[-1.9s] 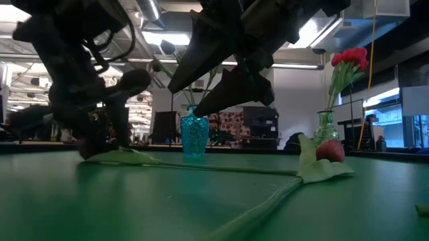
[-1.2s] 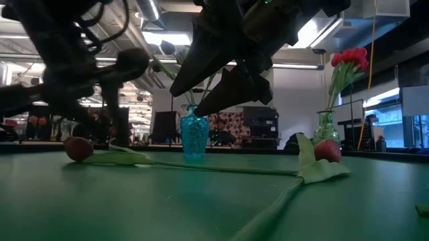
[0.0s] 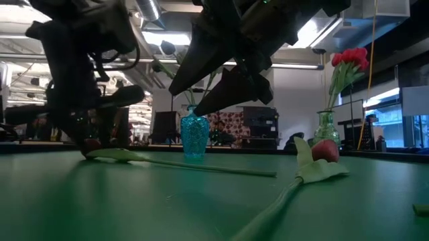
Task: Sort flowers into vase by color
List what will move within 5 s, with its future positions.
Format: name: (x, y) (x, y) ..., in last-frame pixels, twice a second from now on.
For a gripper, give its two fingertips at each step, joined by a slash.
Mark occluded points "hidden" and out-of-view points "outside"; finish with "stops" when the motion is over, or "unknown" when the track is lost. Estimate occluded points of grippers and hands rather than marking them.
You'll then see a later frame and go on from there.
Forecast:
red tulip with green stem: (156, 161) (133, 164) hidden hidden hidden hidden hidden hidden hidden hidden hidden
robot's left gripper: (87, 164)/(103, 159) (103, 157)/(104, 156) (136, 78)/(137, 78) outside outside outside outside outside outside outside outside
robot's right gripper: (174, 93)/(198, 114) (174, 93)/(198, 114) (174, 93)/(198, 114) (164, 79)/(187, 106) (143, 47)/(167, 83) (138, 38)/(163, 78) (137, 36)/(163, 77) (137, 35)/(162, 77) (138, 36)/(164, 80) (137, 34)/(163, 80) (136, 27)/(161, 76)

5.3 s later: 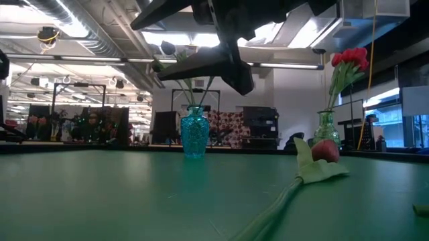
red tulip with green stem: (301, 179) (301, 179) (301, 179) (301, 179) (304, 178) (308, 176) (288, 162) (188, 126) (170, 151) (179, 165) (181, 167)
robot's left gripper: outside outside (85, 18)/(79, 1) (107, 35)/(108, 20) (111, 36)/(113, 22) (111, 36)/(114, 22) (109, 35)/(111, 21) (108, 35)/(109, 19) (105, 36)/(107, 20) stops
robot's right gripper: (136, 30)/(162, 77) (147, 54)/(172, 85) (155, 76)/(177, 104) (223, 95)/(258, 120) (310, 130)/(363, 149) (292, 147)/(334, 161) (290, 166)/(293, 167) (167, 90)/(168, 91) (157, 120)/(170, 132) (187, 76)/(205, 92) outside

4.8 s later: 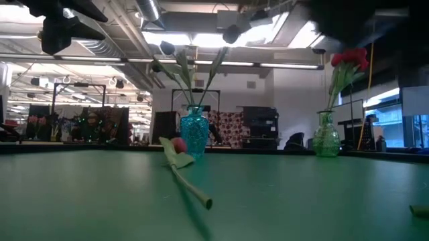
red tulip with green stem: (422, 210) (422, 210) (422, 210) (405, 187) (351, 109) (266, 139) (274, 156) (283, 173) (285, 176) stops
robot's left gripper: (105, 39)/(107, 23) (105, 38)/(107, 23) (104, 38)/(107, 22) (105, 38)/(108, 21) (102, 36)/(105, 18) (107, 42)/(112, 26) (110, 73)/(118, 61) (123, 131)/(141, 118) (135, 136)/(156, 120) (138, 152)/(160, 137) (170, 164)/(193, 149)
robot's right gripper: (325, 69)/(364, 86) outside outside outside (324, 126)/(321, 125) (263, 138)/(256, 135) (249, 105)/(230, 90) (232, 40)/(224, 27) (231, 15)/(225, 1) stops

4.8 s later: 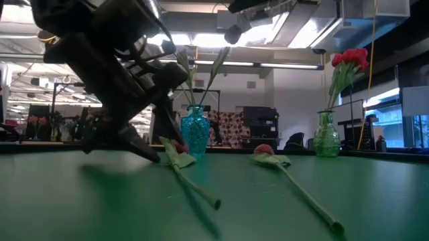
red tulip with green stem: (184, 169) (182, 167) (176, 163) (176, 55) hidden hidden hidden hidden hidden hidden hidden
robot's left gripper: (159, 164)/(181, 148) (181, 164)/(201, 150) (188, 164)/(191, 162) (201, 66)/(201, 66) outside outside stops
robot's right gripper: (231, 11)/outside (231, 12)/outside outside outside outside outside outside outside stops

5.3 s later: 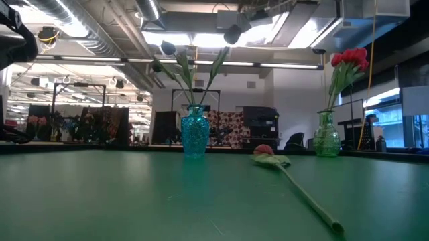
robot's right gripper: outside outside outside outside outside outside outside/(248, 4) outside outside/(246, 2) (237, 0)/(253, 22) (252, 112)/(281, 118)

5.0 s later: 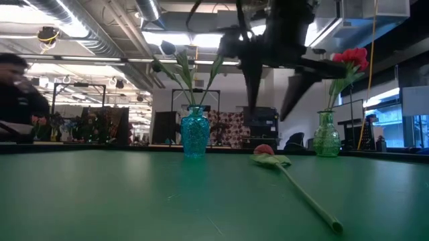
robot's right gripper: (252, 112)/(281, 118) (250, 138)/(279, 144) (260, 164)/(266, 165) outside outside outside outside outside outside outside outside

